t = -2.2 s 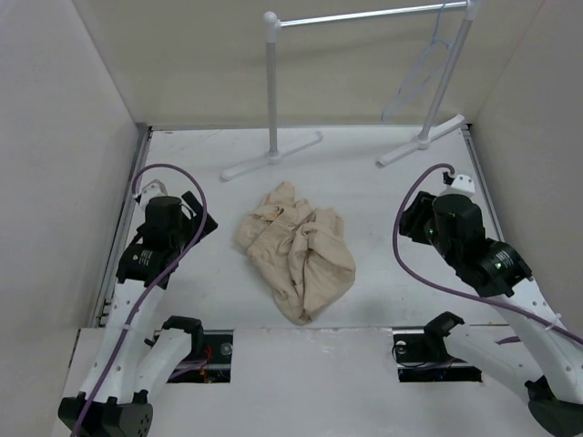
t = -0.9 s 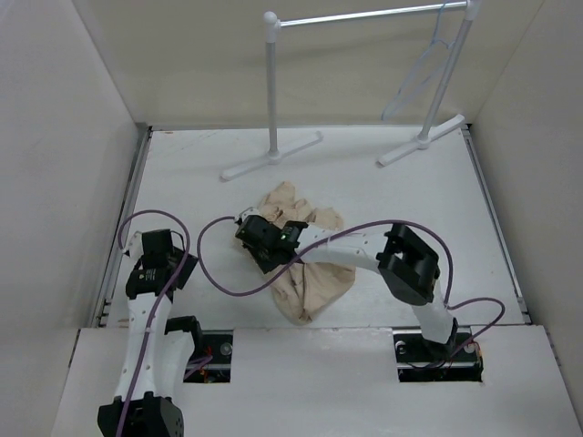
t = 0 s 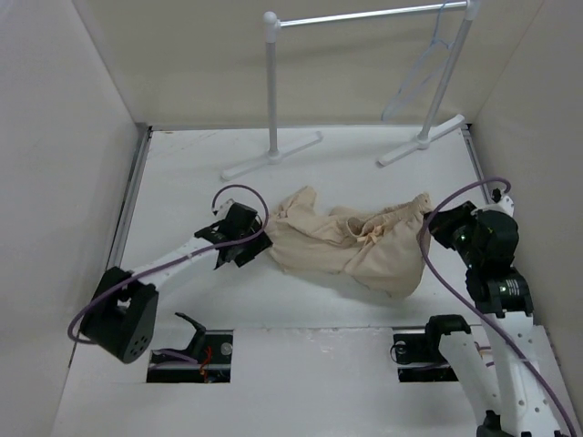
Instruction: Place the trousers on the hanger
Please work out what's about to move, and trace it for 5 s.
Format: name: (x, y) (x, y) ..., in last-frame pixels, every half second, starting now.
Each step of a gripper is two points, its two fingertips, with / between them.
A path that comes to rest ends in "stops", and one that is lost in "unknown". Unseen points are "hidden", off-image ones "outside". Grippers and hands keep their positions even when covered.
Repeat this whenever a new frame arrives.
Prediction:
beige trousers: (352, 242) (324, 232) (268, 195) (257, 182) (291, 231) (291, 229) (294, 214) (294, 214) (289, 232) (283, 231) (283, 231)
robot's left gripper: (254, 255)/(269, 244) (269, 223)/(270, 221) (149, 104)/(150, 102) (233, 109)/(241, 96) (252, 250)/(265, 244) (259, 303)/(280, 299) (264, 244)/(266, 243) (198, 205)/(212, 196) (210, 230)/(220, 224) (236, 273)/(250, 270) (239, 273)/(242, 272)
robot's right gripper: (426, 213)/(426, 213) (384, 222)/(384, 222) (247, 119)/(247, 119) (396, 133)/(396, 133) (420, 179)/(420, 179) (432, 176)/(432, 176) (436, 176)/(436, 176) (450, 188)/(450, 188) (446, 194)/(446, 194) (438, 212)/(438, 212) (446, 215)/(446, 215)

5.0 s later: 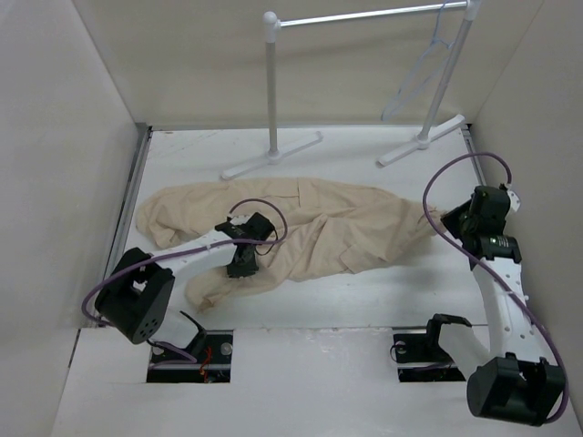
beige trousers: (283, 231) (285, 231) (288, 231) (290, 229) (295, 225) (300, 221) (303, 229) (307, 244) stops
robot's left gripper: (239, 275)/(243, 274) (189, 241)/(190, 239) (138, 247)/(140, 244) (177, 242)/(187, 234) (200, 304)/(205, 286) (201, 269)/(201, 267) (167, 241)/(167, 239) (183, 260)/(183, 257) (137, 266)/(140, 245) (170, 250)/(174, 234) (171, 176)/(171, 174)
robot's right gripper: (446, 216)/(446, 216) (460, 217)/(460, 217) (473, 218)/(474, 218) (461, 182)/(467, 194) (402, 229)/(410, 234) (397, 239)/(406, 244) (393, 224)/(407, 232) (384, 213)/(403, 223) (386, 215)/(400, 221) (368, 235)/(382, 240) (409, 233)/(424, 244)

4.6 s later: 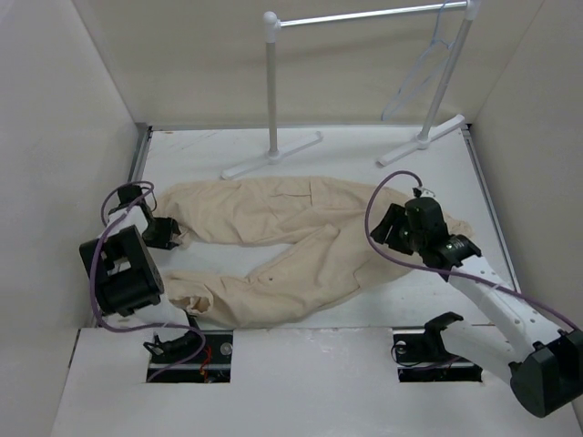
beige trousers: (307, 247) (311, 243) (313, 242) (314, 241) (314, 241) (314, 241) (311, 243) (306, 244) (307, 243) (316, 236) (319, 235)
robot's left gripper: (177, 243)/(179, 235) (166, 163)/(167, 160) (163, 200)/(166, 189) (177, 207)/(179, 197) (275, 211)/(288, 199) (289, 270)/(293, 269) (252, 277)/(256, 276) (251, 277)/(255, 276) (249, 280)/(252, 279) (243, 260)/(252, 257) (180, 214)/(187, 203)
robot's right gripper: (373, 233)/(388, 239) (412, 240)/(426, 252) (403, 267)/(404, 268) (421, 215)/(435, 228) (412, 193)/(427, 206) (406, 194)/(406, 194) (378, 219)/(395, 226) (386, 201)/(402, 209) (404, 203)/(404, 203) (444, 176)/(444, 177) (427, 170)/(428, 171)

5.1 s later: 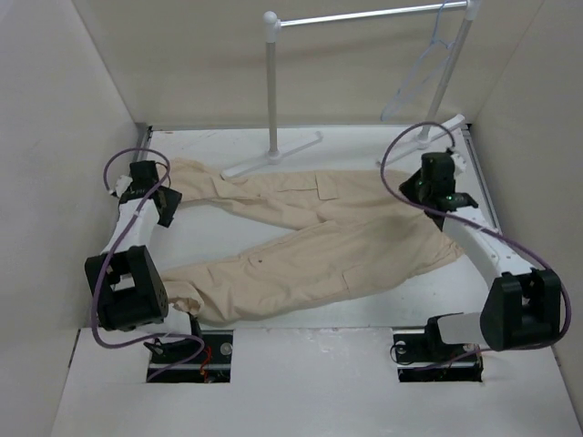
beige trousers: (319, 235) (319, 235) (319, 236) (316, 239) (313, 239) (313, 239) (309, 236) (308, 235) (307, 234) (298, 228) (300, 222)
robot's left gripper: (173, 216)/(178, 203) (170, 206)/(170, 201) (159, 175)/(159, 172) (177, 256)/(181, 247) (152, 243)/(158, 222) (160, 219)/(165, 208) (151, 167)/(152, 164) (166, 200)/(169, 196) (189, 284)/(199, 271) (197, 243)/(199, 241) (189, 215)/(199, 205)
robot's right gripper: (403, 185)/(404, 186) (353, 240)/(364, 244) (355, 249)/(367, 255) (355, 245)/(368, 251) (356, 243)/(363, 246) (342, 251)/(352, 253) (355, 239)/(369, 244) (348, 234)/(350, 235) (343, 245)/(357, 249) (377, 244)/(377, 244) (381, 238)/(381, 238)

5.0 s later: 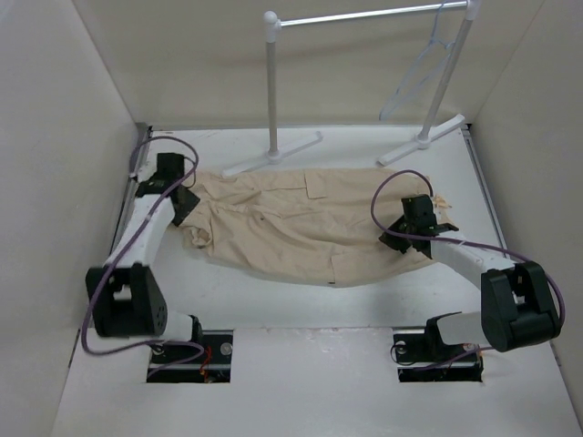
beige trousers: (300, 221) (300, 221) (300, 221) (298, 226) (293, 230) (291, 231) (291, 231) (291, 231) (293, 226) (295, 220) (297, 213)
robot's left gripper: (184, 217)/(192, 208) (194, 258)/(204, 248) (197, 249)/(202, 243) (164, 269)/(164, 265) (121, 291)/(120, 285) (129, 279)/(130, 268) (159, 316)/(156, 303) (155, 308)/(154, 305) (155, 293)/(155, 291) (130, 261)/(131, 259) (126, 207)/(127, 205)
robot's right gripper: (381, 238)/(381, 238) (375, 236)/(381, 242) (351, 257)/(365, 263) (355, 255)/(368, 261) (365, 252)/(383, 260) (368, 253)/(377, 258) (363, 251)/(377, 257) (401, 236)/(413, 248) (439, 252)/(446, 266) (458, 241)/(458, 241) (448, 203)/(448, 203)

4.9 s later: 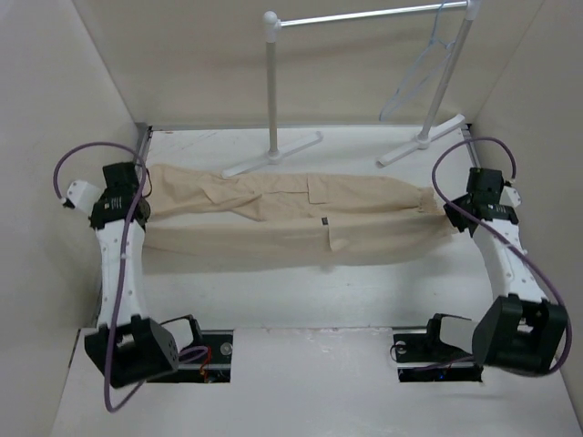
beige trousers: (297, 214) (297, 207) (297, 200) (297, 196) (300, 195) (303, 220) (301, 232) (299, 232) (351, 229) (355, 224) (317, 235)
robot's left gripper: (124, 228)/(125, 226) (147, 147)/(149, 145) (153, 197)/(166, 183) (163, 226)/(169, 205) (168, 199)/(169, 197) (151, 226)/(152, 224) (149, 249)/(157, 230) (184, 236)/(196, 219) (218, 235)/(232, 222) (206, 216)/(219, 200) (171, 239)/(179, 219)
robot's right gripper: (451, 214)/(451, 214) (436, 158)/(437, 159) (427, 177)/(429, 180) (421, 208)/(430, 224) (426, 211)/(426, 211) (443, 220)/(443, 220) (450, 224)/(460, 247) (442, 227)/(444, 235) (503, 168)/(503, 169) (386, 152)/(386, 152) (233, 242)/(253, 237)

